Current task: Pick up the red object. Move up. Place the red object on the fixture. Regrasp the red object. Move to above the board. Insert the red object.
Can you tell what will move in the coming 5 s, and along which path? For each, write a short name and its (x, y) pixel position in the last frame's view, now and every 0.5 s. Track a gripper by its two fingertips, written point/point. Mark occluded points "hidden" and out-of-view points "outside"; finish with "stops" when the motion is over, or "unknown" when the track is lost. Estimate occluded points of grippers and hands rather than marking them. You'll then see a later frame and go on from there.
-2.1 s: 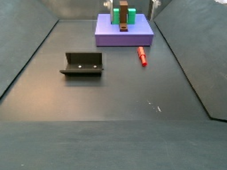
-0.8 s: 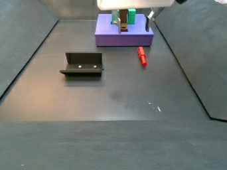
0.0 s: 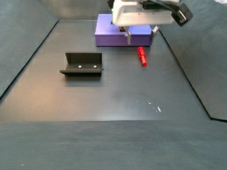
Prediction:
red peg: (142, 56) (142, 56) (142, 56) (142, 56) (142, 56) (142, 56) (142, 56) (143, 51) (145, 46) (145, 43) (136, 38)
gripper: (128, 42)/(149, 41) (130, 46)/(150, 45) (128, 45)/(149, 46) (129, 48)/(149, 48) (129, 51)/(150, 50) (135, 51)/(144, 51) (134, 50)/(143, 50) (136, 50)/(145, 50) (136, 47)/(145, 48) (137, 38)/(147, 39) (127, 33)/(138, 34)

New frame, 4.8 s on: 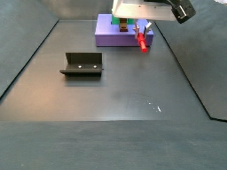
red peg: (142, 42) (127, 33) (120, 30) (113, 26) (105, 23) (95, 35) (85, 47) (80, 54) stops
gripper: (133, 36)/(143, 37) (119, 27)/(130, 28) (109, 13)/(121, 12) (98, 6)/(111, 5) (96, 13)/(109, 12) (87, 26)/(99, 26) (78, 36)/(90, 36) (74, 45)/(85, 46) (74, 45)/(85, 45) (74, 44)/(86, 45) (69, 43)/(90, 46)

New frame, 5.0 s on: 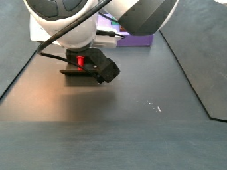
gripper: (69, 43)/(90, 46) (66, 32)/(92, 36) (60, 26)/(87, 29) (55, 28)/(83, 30) (52, 29)/(80, 31) (57, 33)/(85, 34) (61, 35)/(88, 36) (66, 42)/(93, 43) (70, 43)/(96, 43) (73, 46)/(98, 46) (72, 46)/(97, 47)

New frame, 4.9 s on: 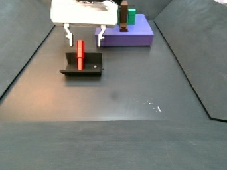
red peg: (81, 55) (81, 55) (81, 55) (83, 55) (85, 54) (87, 54) (86, 50) hidden hidden hidden hidden
gripper: (72, 46)/(97, 47) (71, 44)/(96, 46) (71, 46)/(96, 48) (78, 47)/(89, 48) (81, 47)/(92, 47) (83, 48)/(94, 49) (83, 49)/(94, 49) (75, 0)/(89, 1) outside outside outside

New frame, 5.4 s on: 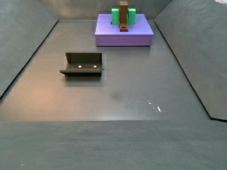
red peg: hidden hidden hidden hidden hidden hidden hidden hidden (107, 0) (111, 0) (114, 0)

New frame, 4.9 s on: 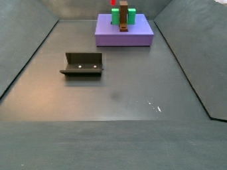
red peg: (113, 0) (117, 0) (124, 0) (128, 0) (127, 0) (128, 0) (128, 0) hidden (127, 0) (120, 3) (117, 4)

